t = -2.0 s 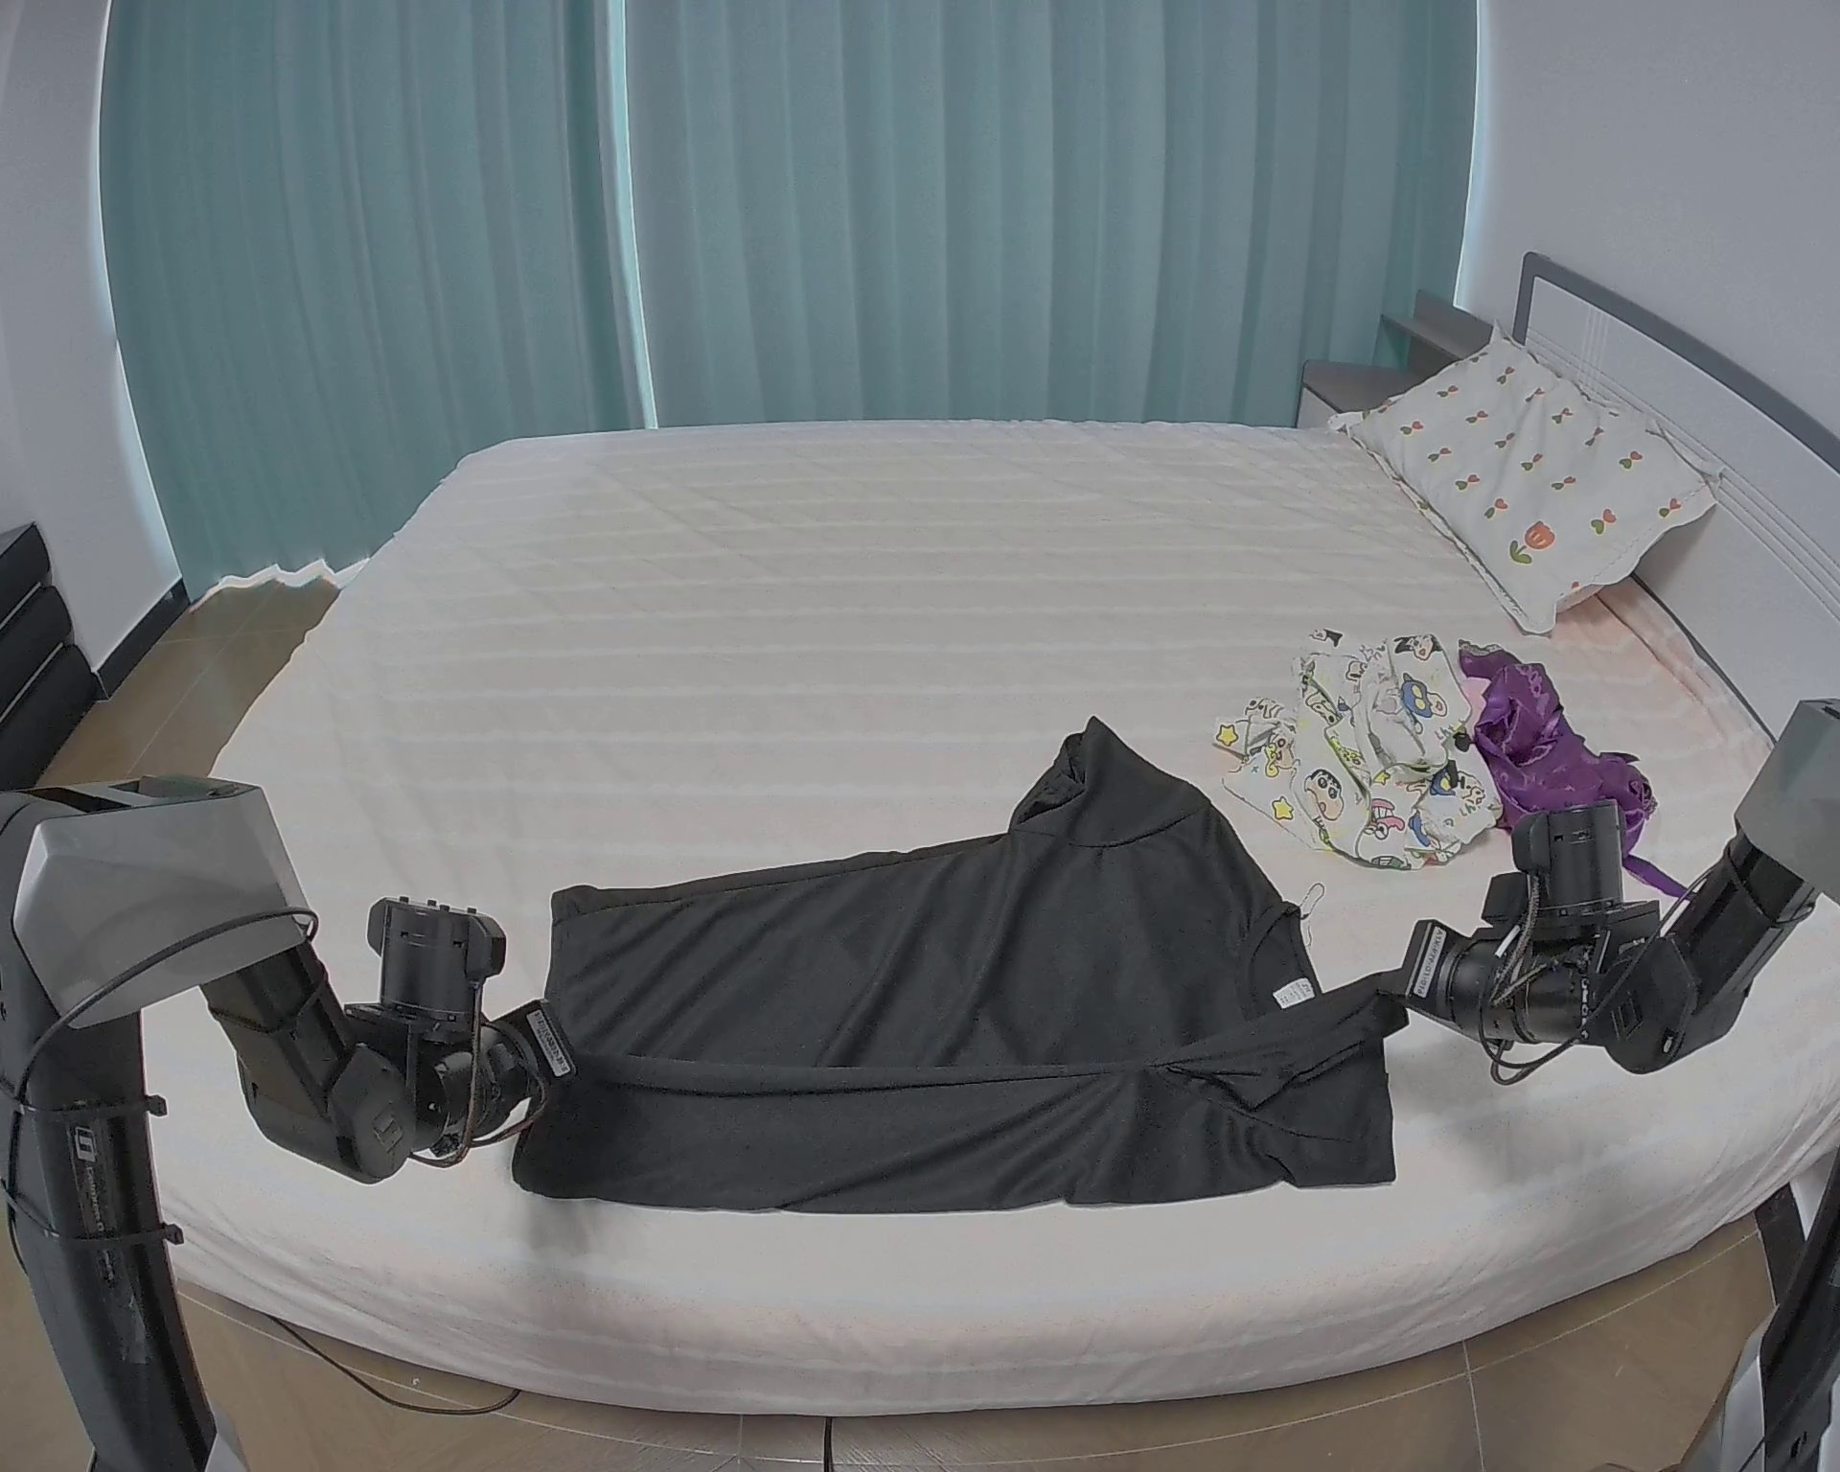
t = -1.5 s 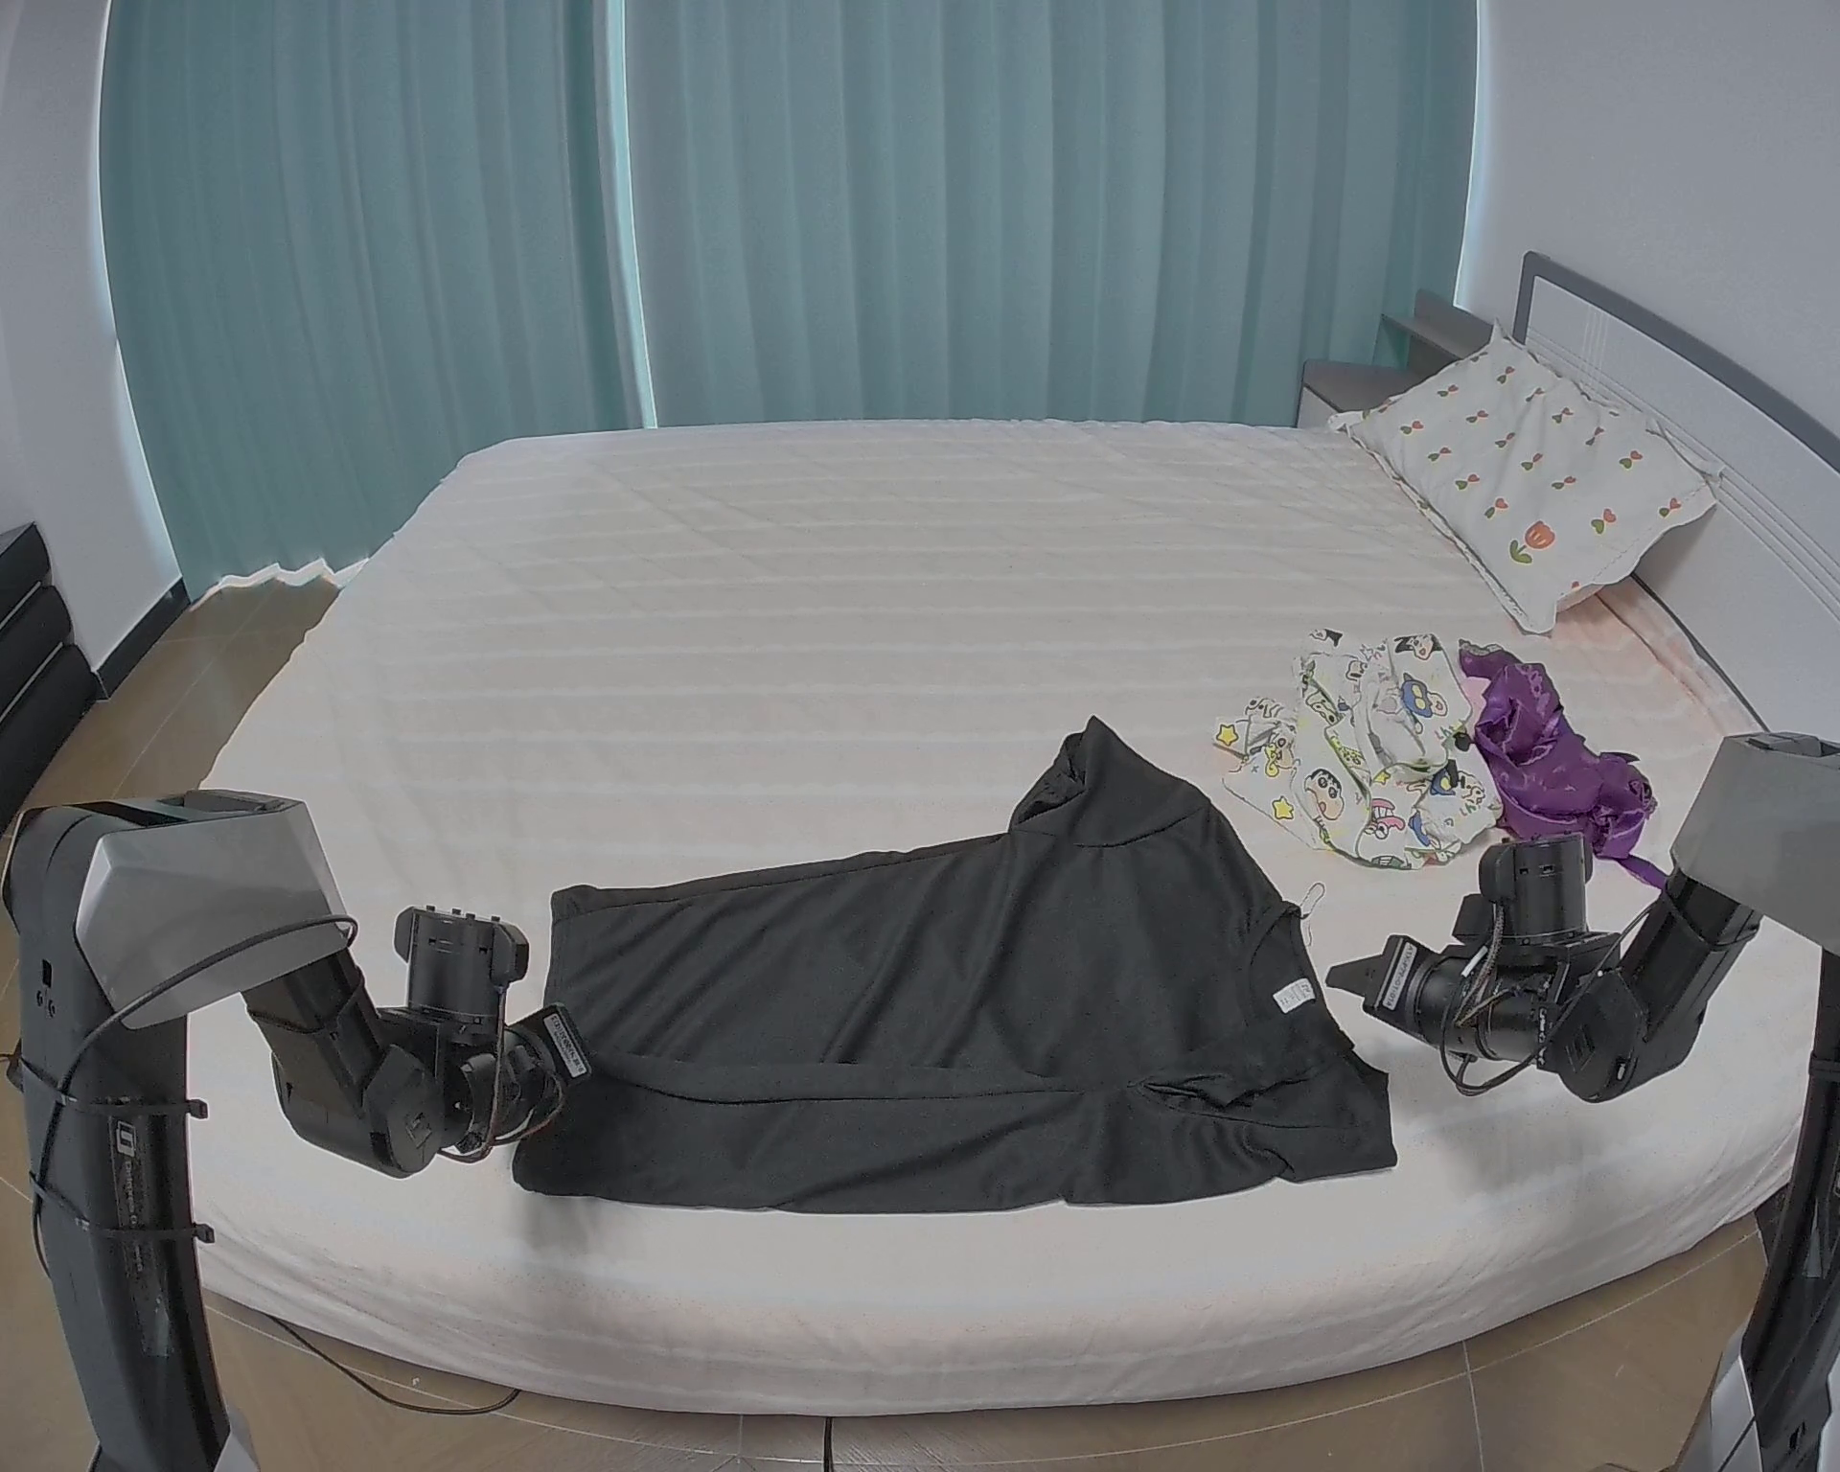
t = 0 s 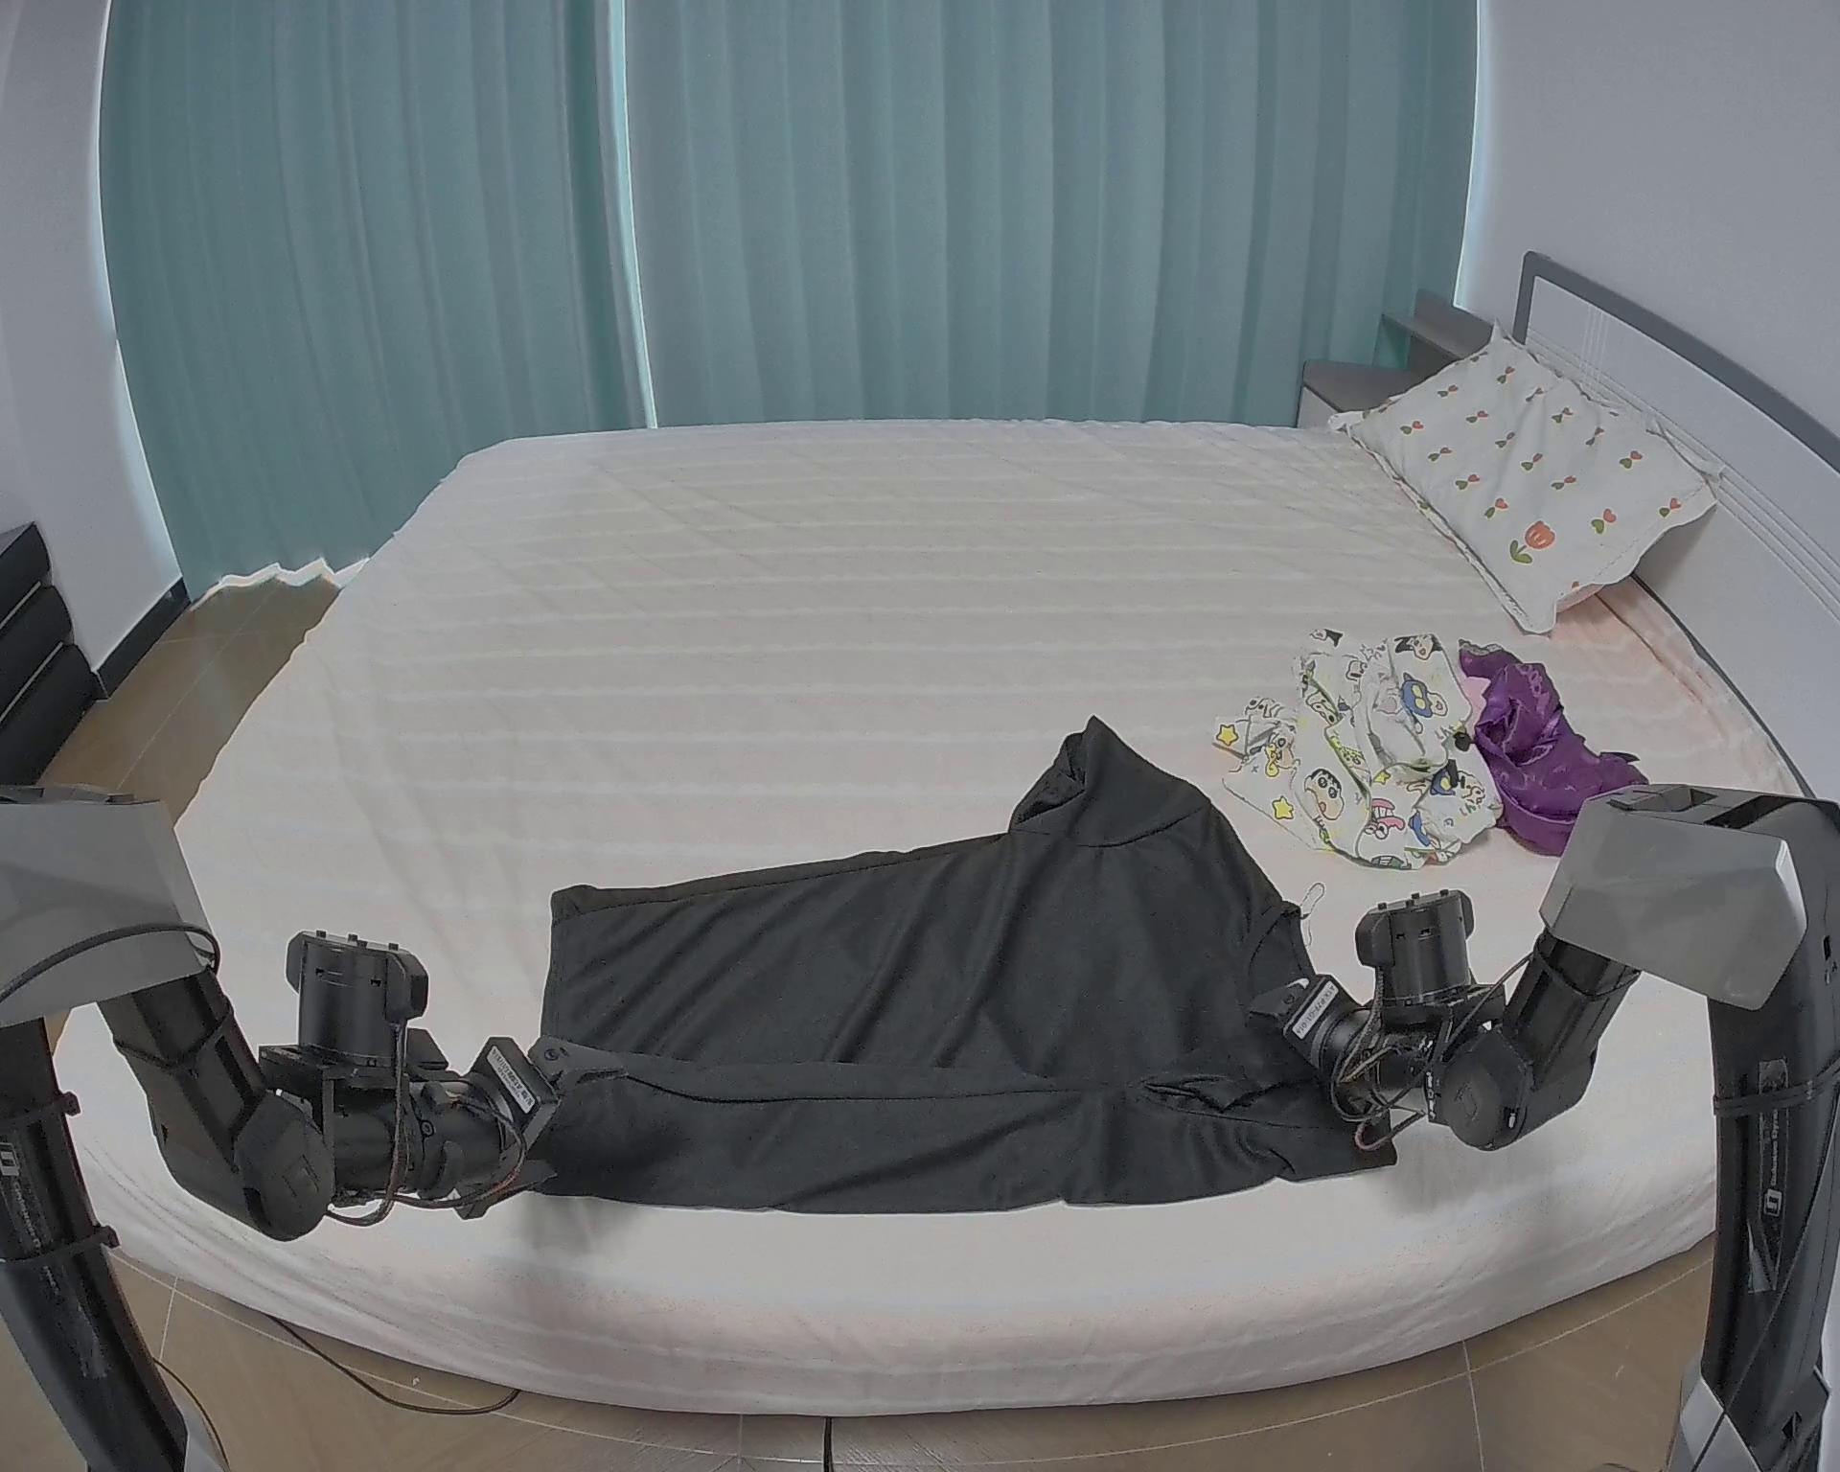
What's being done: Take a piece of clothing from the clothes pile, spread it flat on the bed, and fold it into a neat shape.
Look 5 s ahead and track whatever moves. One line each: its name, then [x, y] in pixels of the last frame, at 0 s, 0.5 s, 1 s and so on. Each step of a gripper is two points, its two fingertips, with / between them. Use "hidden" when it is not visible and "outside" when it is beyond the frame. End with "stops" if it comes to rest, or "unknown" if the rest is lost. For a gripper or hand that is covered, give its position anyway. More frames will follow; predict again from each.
black T-shirt: [986, 1018] [986, 1018] [986, 1018] [986, 1018] [986, 1018] [986, 1018] [989, 1090] [992, 1118] stops
robot's left gripper: [548, 1166]/[617, 1069] [548, 1167]/[617, 1071] [548, 1168]/[617, 1072] [548, 1168]/[617, 1072] [548, 1169]/[618, 1073] [546, 1148]/[610, 1047] [542, 1160]/[609, 1063] [476, 1212]/[578, 1181] [472, 1255]/[545, 1246] [478, 1288]/[484, 1288] [460, 1273]/[563, 1266]
robot's right gripper: [1260, 1006]/[1320, 1067] [1316, 1029]/[1320, 1034] [1322, 1033]/[1327, 1038] [1311, 1094]/[1332, 1108] [1280, 1071]/[1377, 1131] [1306, 1030]/[1386, 1107] [1308, 1012]/[1386, 1090] [1305, 1025]/[1384, 1101] stops

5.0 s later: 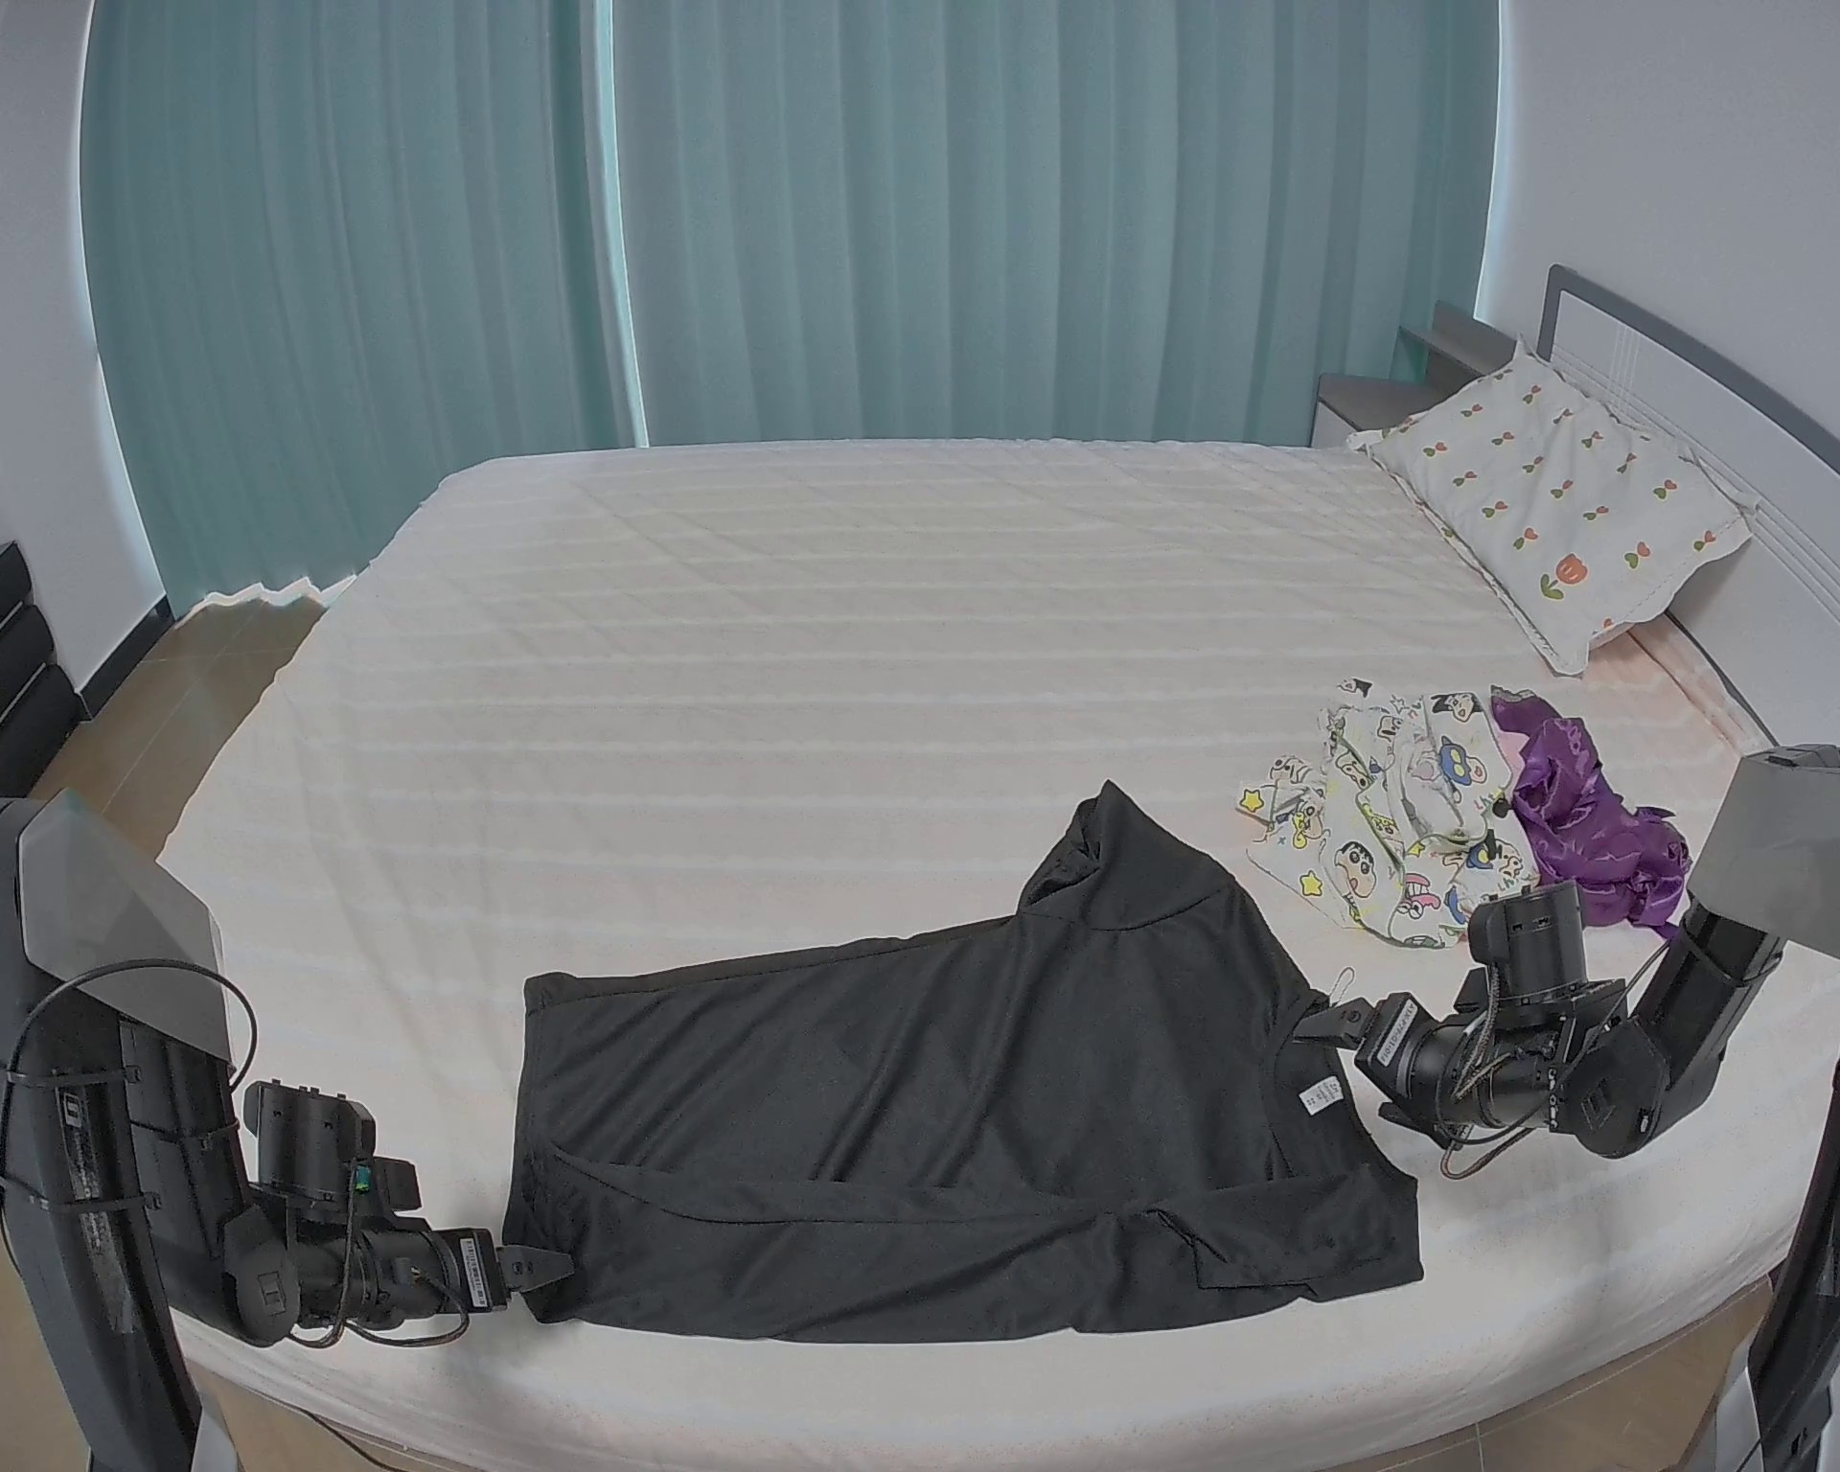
robot's left gripper: [460, 1273]/[563, 1266] [467, 1260]/[569, 1247] [508, 1268]/[537, 1267] [502, 1294]/[508, 1294] [437, 1270]/[546, 1270] [470, 1157]/[569, 1123] [523, 1093]/[616, 1073] [522, 1125]/[613, 1116] [526, 1155]/[614, 1149] [541, 1164]/[597, 1160] [555, 1172]/[560, 1172]

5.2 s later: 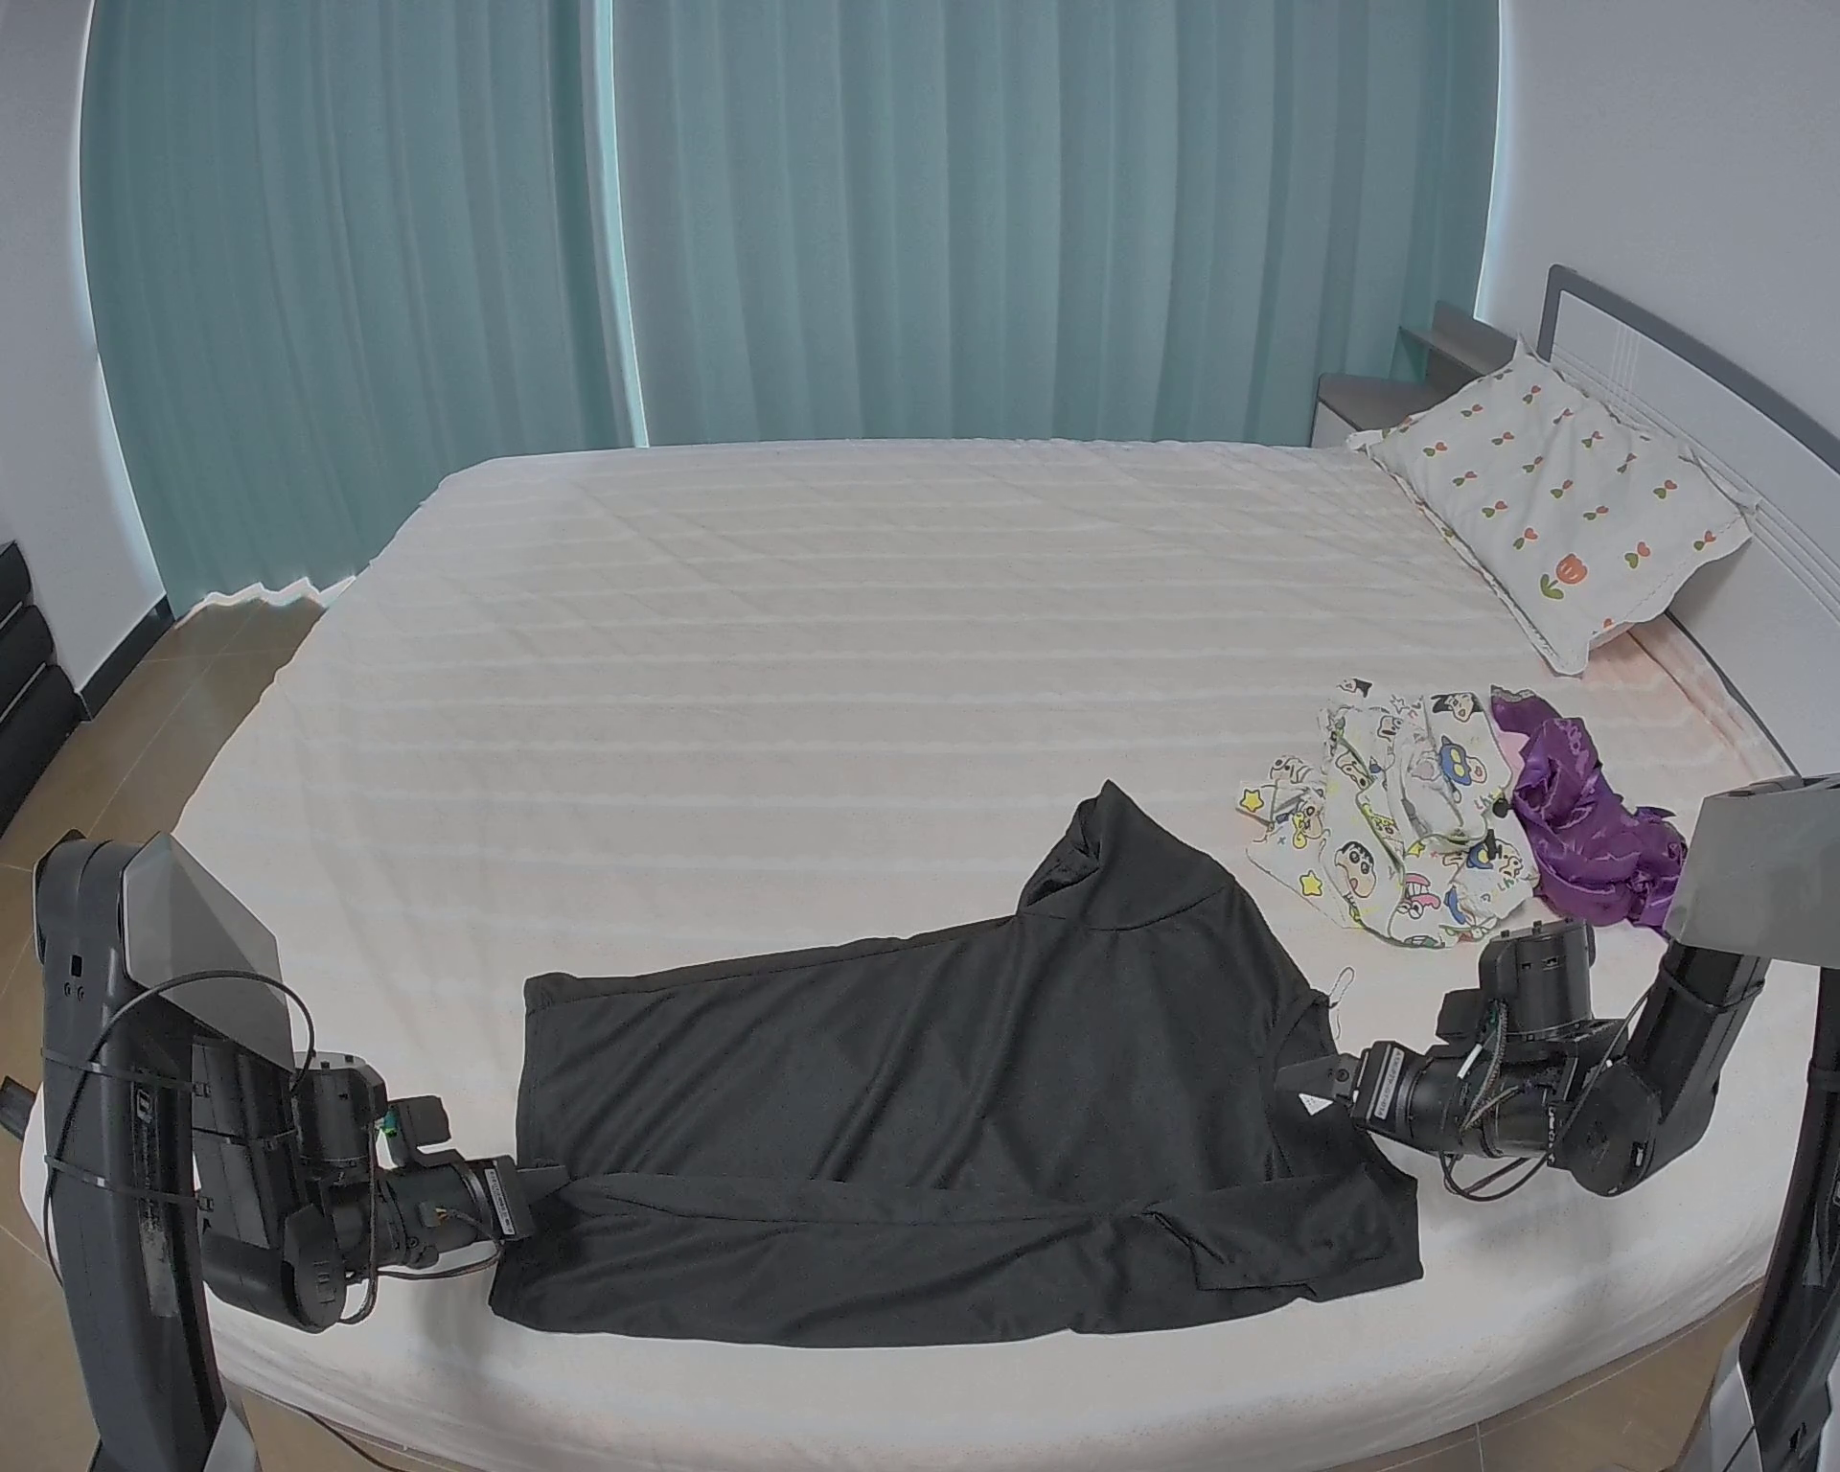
robot's left gripper: [556, 1174]/[561, 1173] [558, 1172]/[562, 1172] [558, 1169]/[563, 1168] [558, 1168]/[563, 1167] [556, 1164]/[561, 1163] [556, 1162]/[561, 1161] [552, 1158]/[557, 1157] [552, 1158]/[557, 1157] [537, 1146]/[542, 1144] [526, 1139]/[531, 1138] [528, 1156]/[533, 1155]
robot's right gripper: [1285, 1073]/[1372, 1111] [1287, 1108]/[1366, 1134] [1286, 1143]/[1367, 1159] [1303, 1156]/[1353, 1163] [1344, 1154]/[1348, 1155] [1307, 1140]/[1386, 1154] [1293, 1171]/[1369, 1180] [1342, 1164]/[1346, 1165] [1359, 1108]/[1363, 1108] stops

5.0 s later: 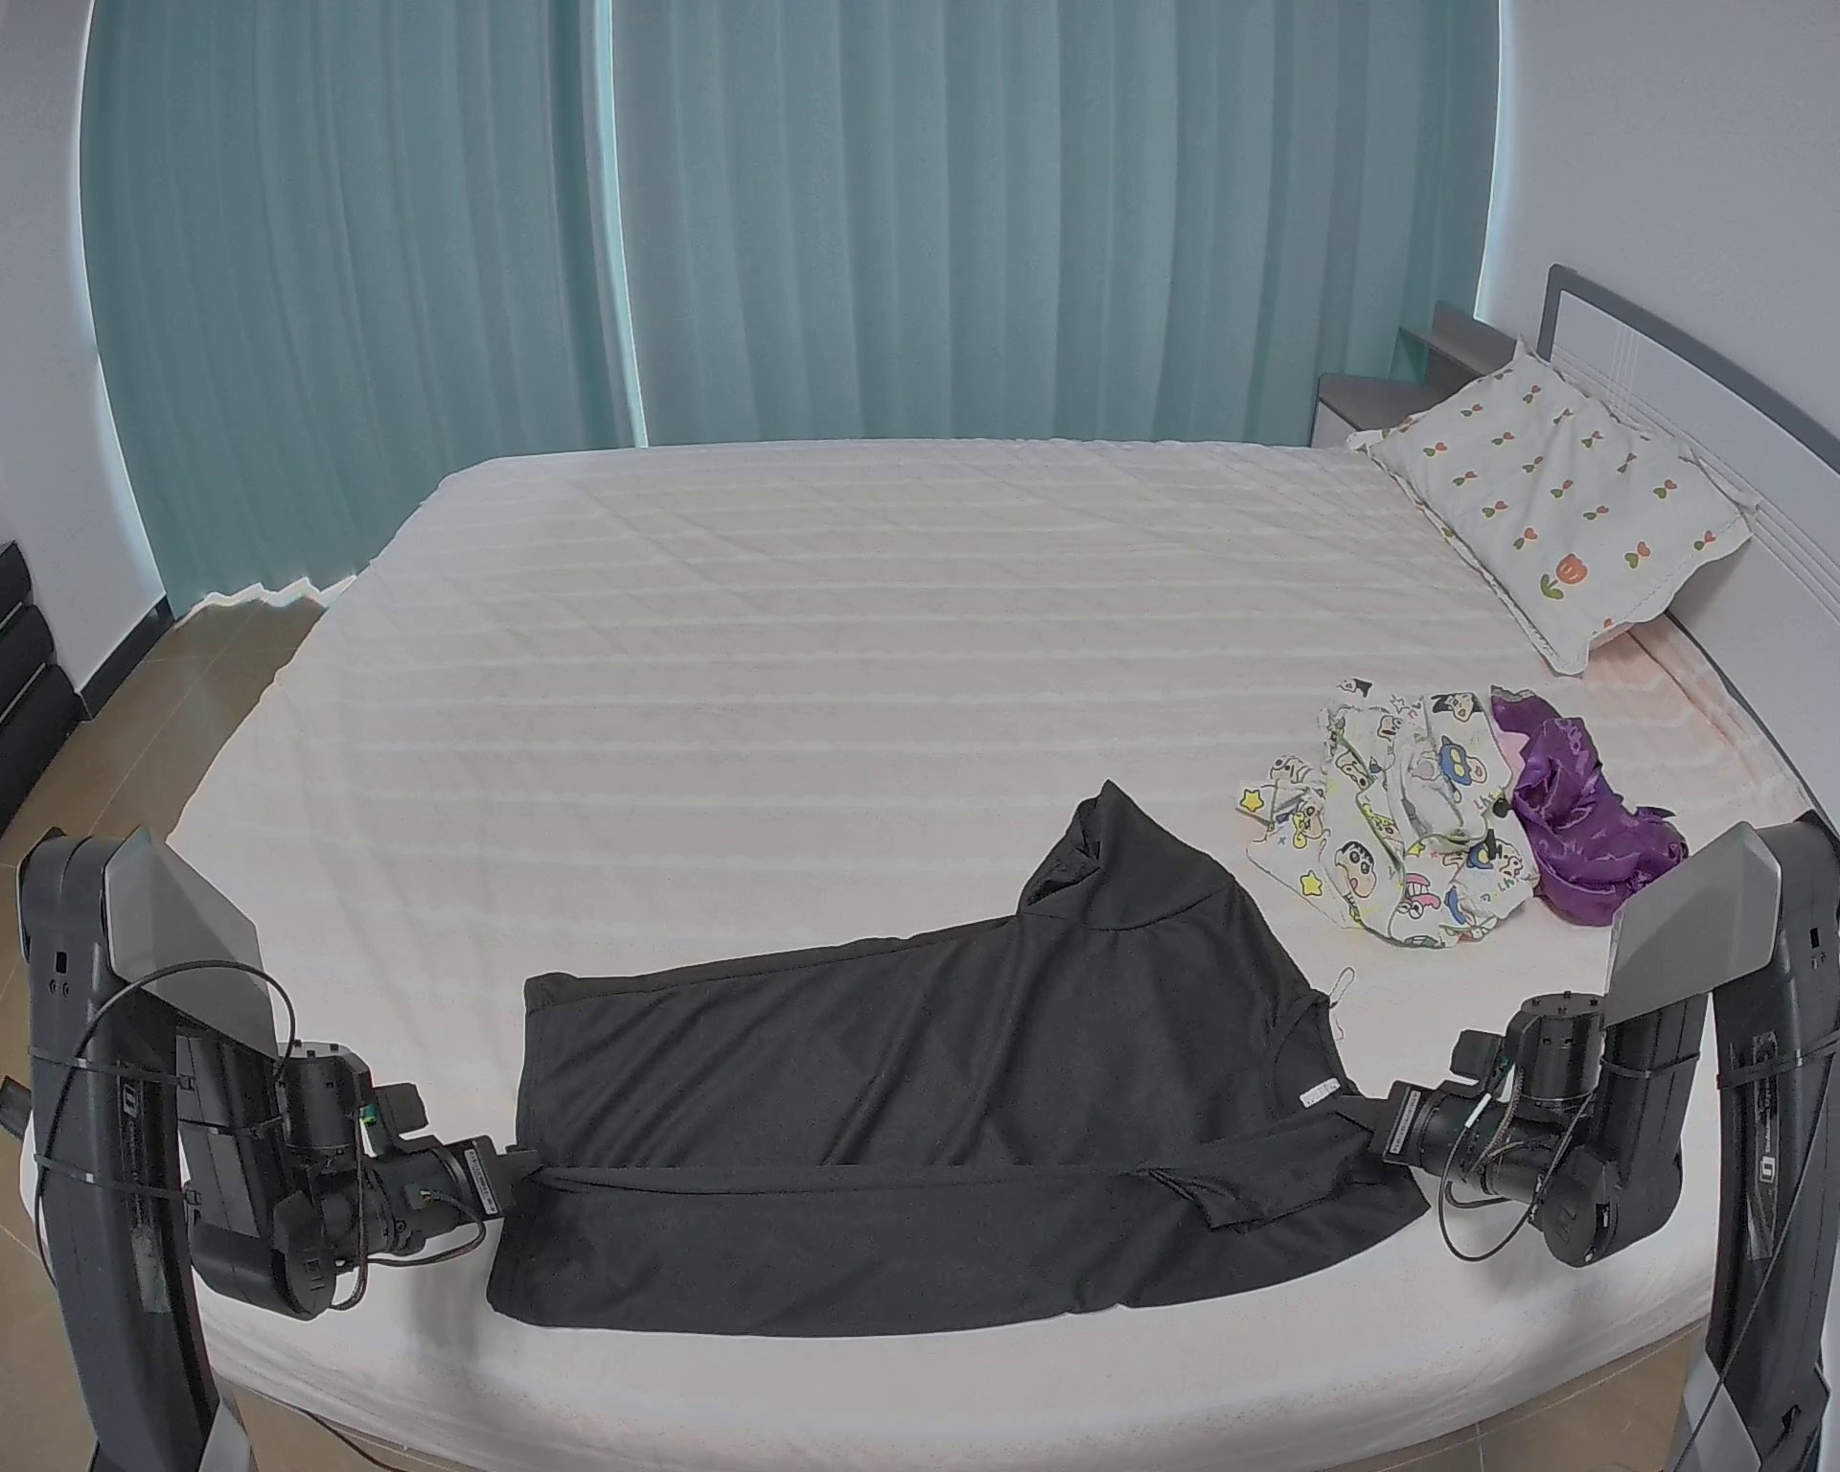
black T-shirt: [986, 1113] [986, 1113] [986, 1113] [985, 1131] [966, 1150] [940, 1153] stops
robot's left gripper: [528, 1159]/[533, 1158] [482, 1155]/[566, 1134] [454, 1114]/[532, 1085] [454, 1101]/[529, 1066] [457, 1106]/[531, 1071] [436, 1056]/[510, 1011] [450, 1036]/[528, 984] [477, 1060]/[560, 1015] [472, 1071]/[560, 1032] [499, 1032]/[506, 1028] [483, 987]/[488, 983]
robot's right gripper: [1347, 1098]/[1352, 1100] [1323, 1072]/[1393, 1105] [1334, 1059]/[1403, 1095] [1332, 1061]/[1401, 1097] [1331, 1060]/[1400, 1096] [1326, 1063]/[1396, 1098] [1327, 1059]/[1397, 1094] [1315, 1063]/[1389, 1096] stops

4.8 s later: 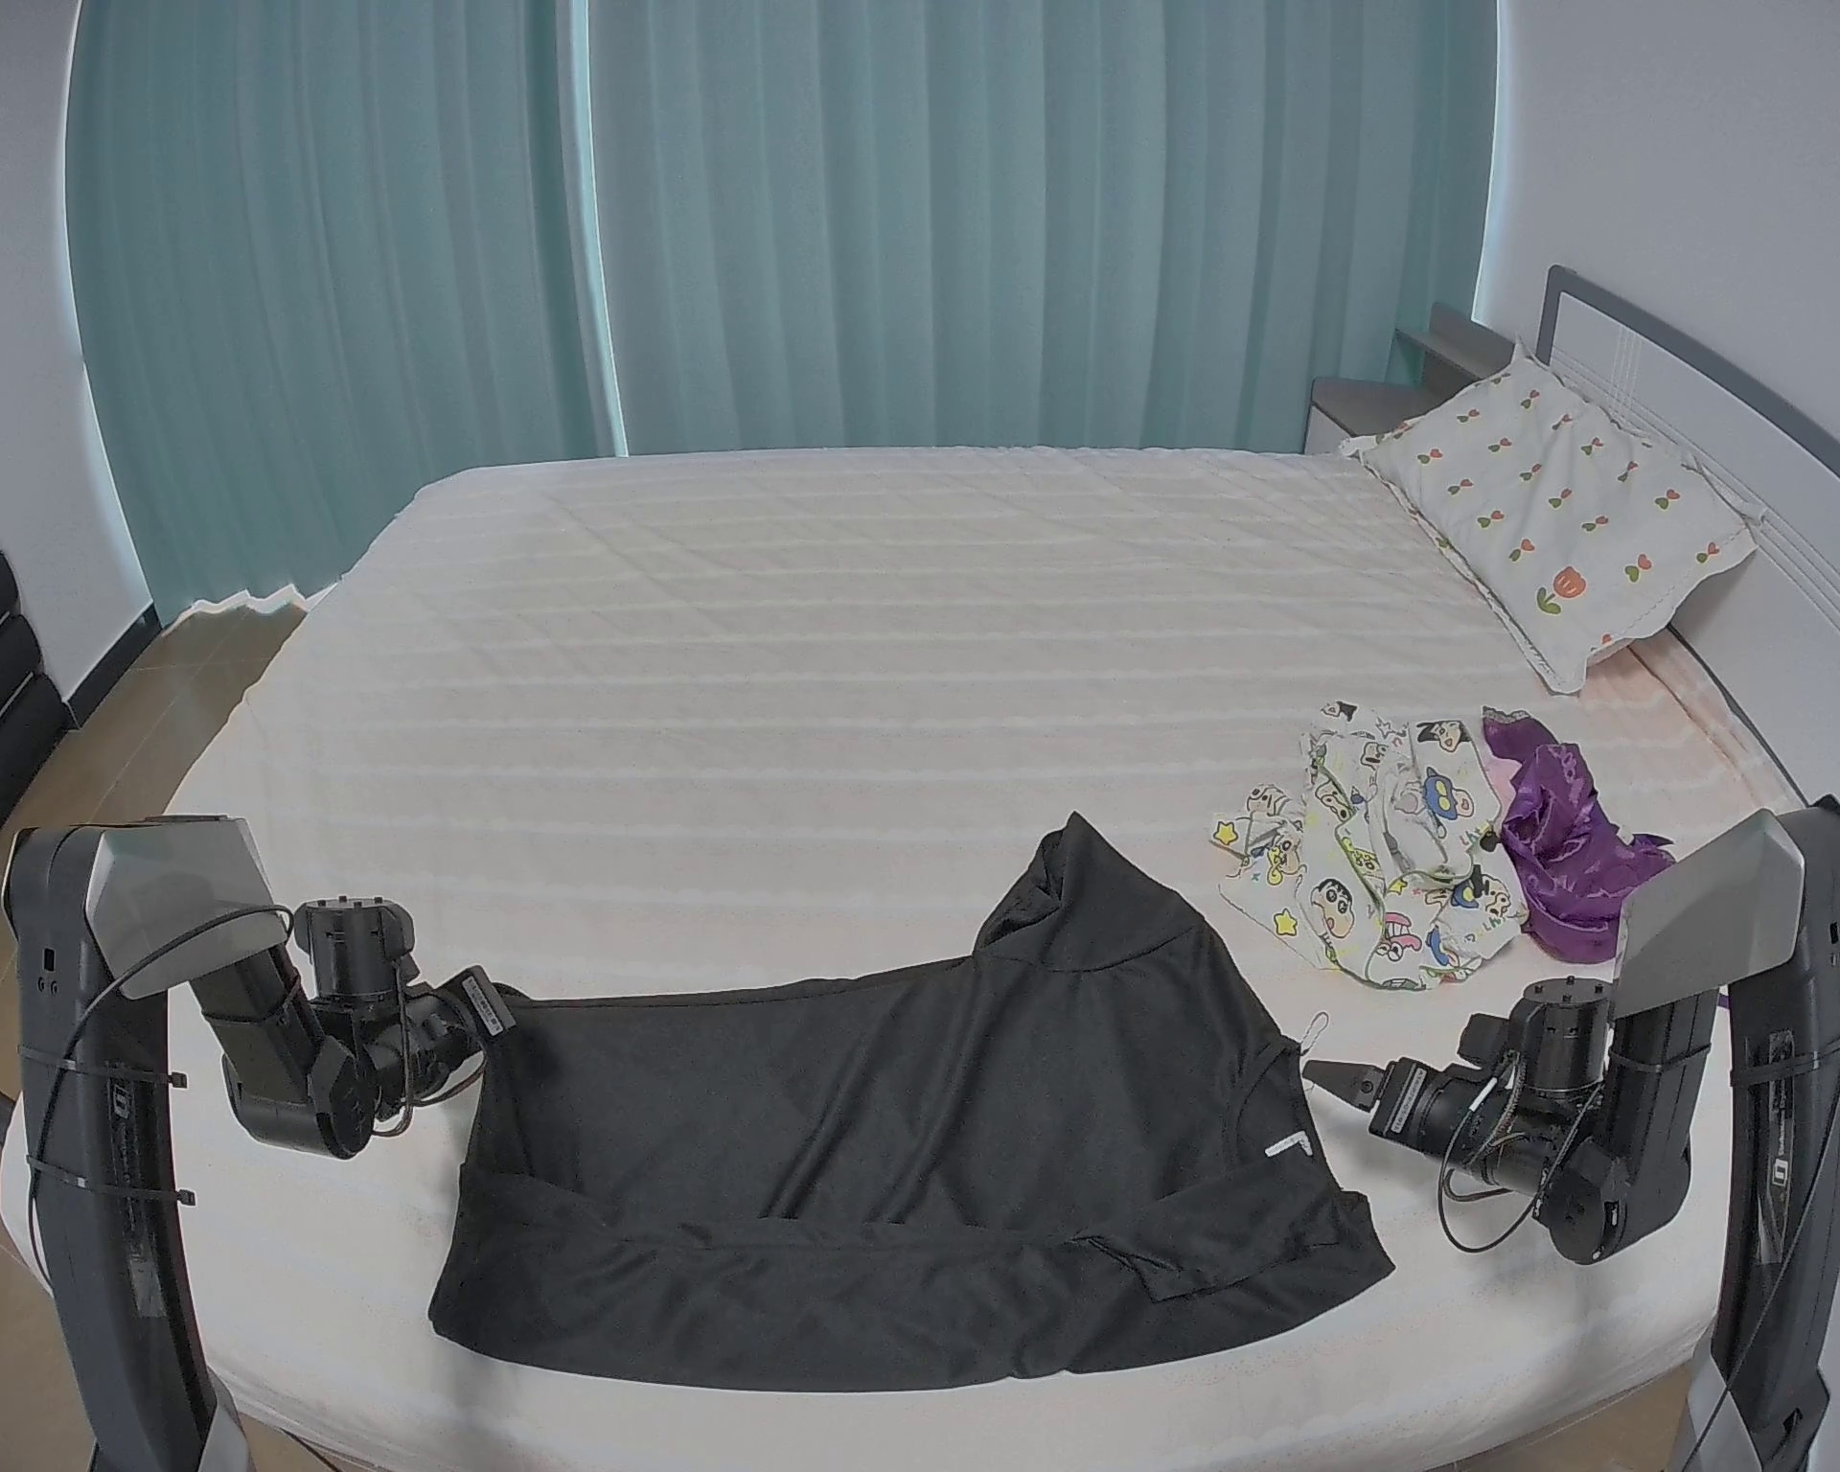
robot's left gripper: [490, 1008]/[494, 1005] [479, 985]/[483, 982] [478, 990]/[482, 986] [480, 1001]/[483, 996] [479, 1001]/[483, 997] [477, 995]/[481, 991] [475, 992]/[479, 988] [475, 995]/[478, 991] [469, 987]/[473, 983] [447, 956]/[451, 951] [446, 965]/[450, 961]
robot's right gripper: [1310, 1065]/[1385, 1098] [1302, 1022]/[1375, 1056] [1212, 931]/[1294, 966] [1159, 873]/[1249, 899] [1125, 885]/[1213, 909] [1187, 885]/[1192, 887] [1163, 871]/[1210, 888] [1119, 894]/[1193, 918] [1179, 891]/[1185, 893] [1204, 878]/[1210, 880] [1230, 902]/[1236, 904]

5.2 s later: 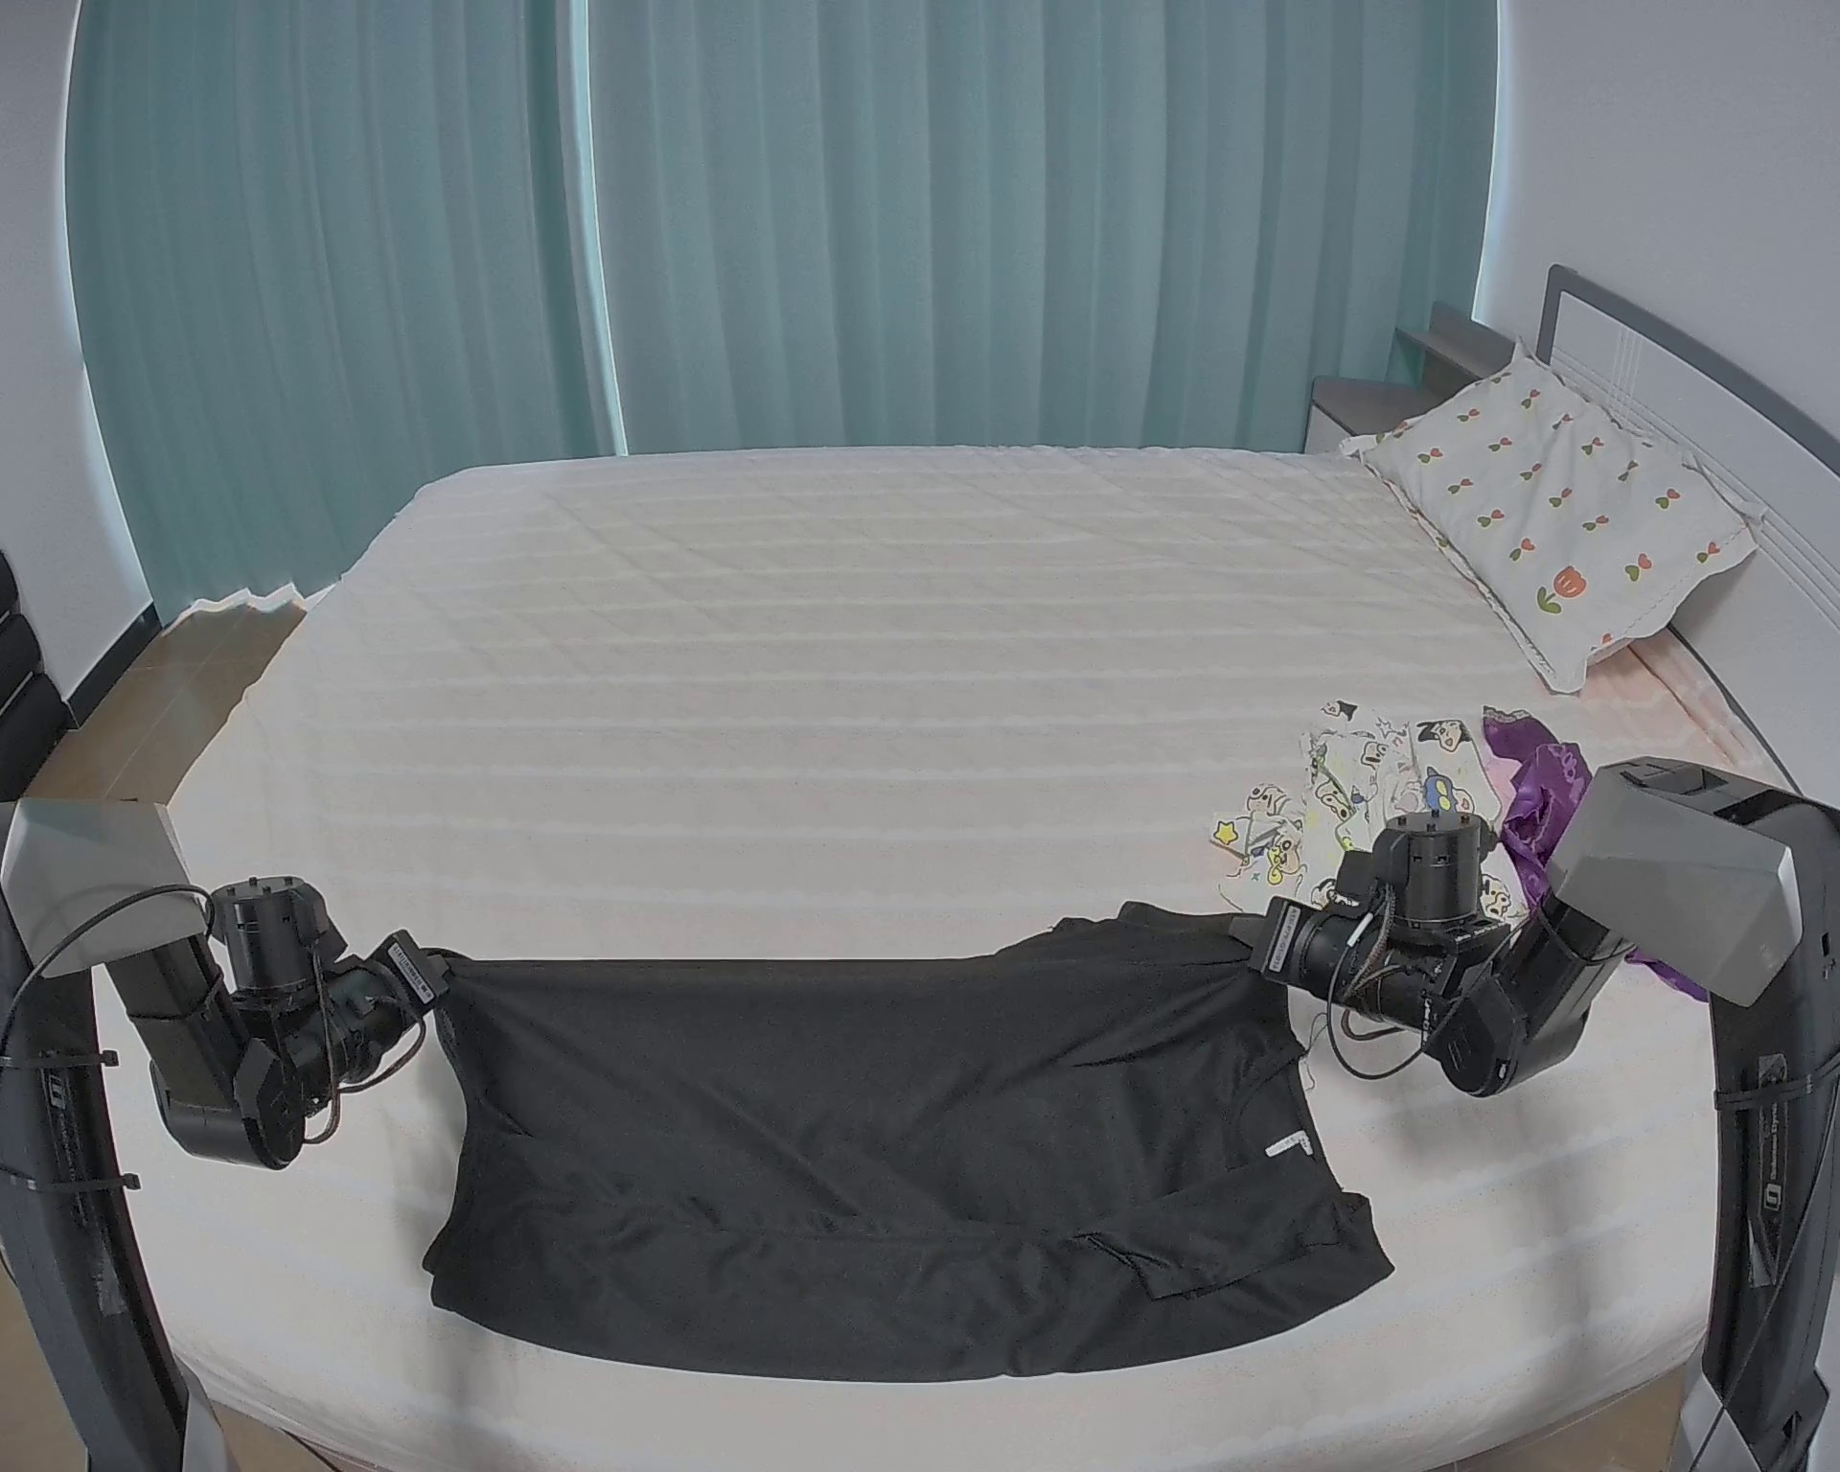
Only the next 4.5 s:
black T-shirt: [900, 1144] [904, 1195] [906, 1205] [906, 1207] [906, 1207] [905, 1209] [903, 1212] [903, 1211] [904, 1171] [906, 1115]
robot's left gripper: [435, 968]/[440, 964] [433, 1069]/[438, 1066] [421, 1177]/[495, 1142] [391, 1158]/[455, 1090] [415, 1140]/[444, 1033] [420, 1138]/[449, 1032] [421, 1146]/[452, 1041] [432, 1154]/[466, 1051] [441, 1192]/[485, 1096] [414, 1237]/[493, 1167]
robot's right gripper: [1243, 923]/[1249, 924] [1266, 1034]/[1272, 1035] [1247, 1119]/[1298, 1128] [1228, 1046]/[1313, 1078] [1185, 1061]/[1269, 1092] [1229, 1113]/[1233, 1115] [1266, 1141]/[1271, 1142] [1233, 1104]/[1320, 1122] [1281, 1029]/[1360, 1080] [1276, 1071]/[1347, 1135]

